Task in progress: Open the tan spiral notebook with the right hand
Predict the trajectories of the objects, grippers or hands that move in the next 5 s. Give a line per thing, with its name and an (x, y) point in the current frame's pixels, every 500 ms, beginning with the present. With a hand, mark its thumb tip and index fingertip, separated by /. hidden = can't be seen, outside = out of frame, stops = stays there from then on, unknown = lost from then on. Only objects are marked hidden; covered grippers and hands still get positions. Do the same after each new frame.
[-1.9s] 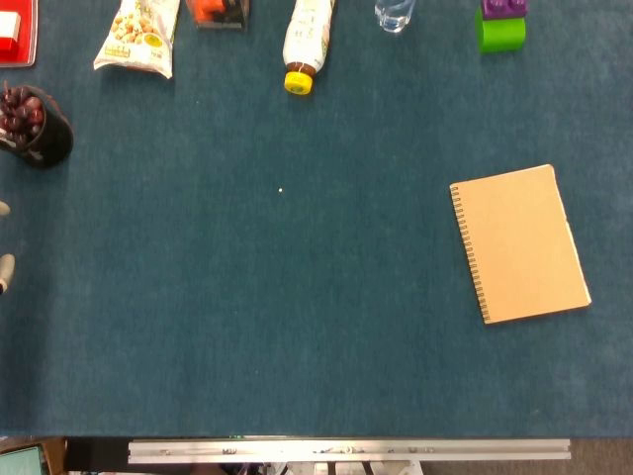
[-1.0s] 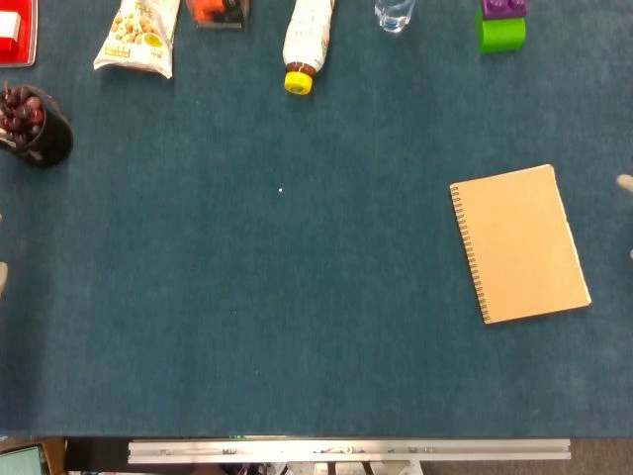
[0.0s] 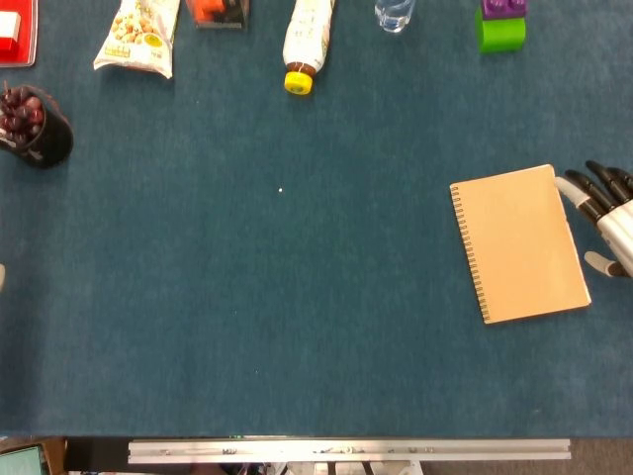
tan spiral notebook: (520, 244) (520, 244) (519, 244) (518, 244) (518, 244) (512, 242) (498, 236) (485, 232) (469, 233) (459, 235) (456, 236)
right robot hand: (587, 255)/(557, 181) (580, 260)/(546, 189) (583, 262)/(550, 190) (586, 263)/(552, 191) (583, 266)/(549, 195) (573, 266)/(539, 195) (558, 259)/(527, 189) (543, 251)/(514, 191) (524, 257)/(494, 215) (512, 263)/(488, 237) (506, 255)/(488, 242)

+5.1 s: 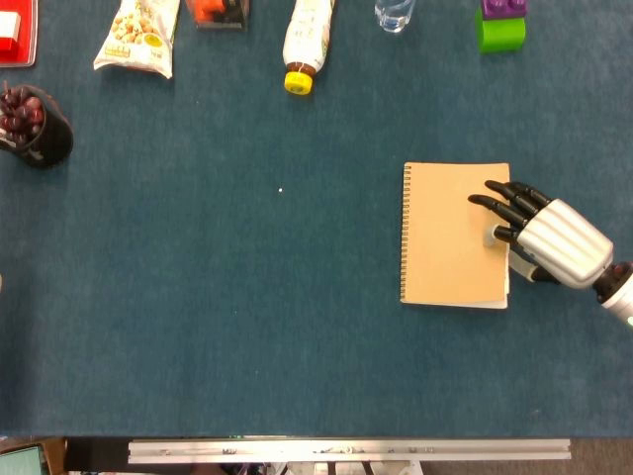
tan spiral notebook: (456, 236) (480, 241) (517, 244) (516, 245) (510, 245) (485, 247) (466, 249) (458, 251) stops
right robot hand: (505, 253)/(488, 242) (533, 256)/(516, 247) (552, 252)/(539, 243) (520, 248)/(508, 240) (494, 242)/(475, 231) (470, 241)/(434, 196) (453, 234)/(424, 183) (427, 232)/(402, 178) (412, 224)/(388, 169) (397, 224)/(373, 169) (428, 210)/(405, 154)

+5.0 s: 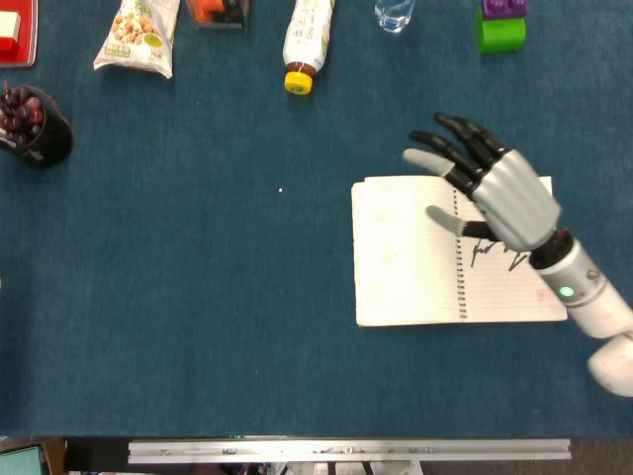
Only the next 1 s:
left robot hand: (0, 281)/(0, 234) (5, 275)/(2, 235) (8, 262)/(4, 216)
right robot hand: (428, 210)/(405, 154) (526, 204)/(500, 144) outside

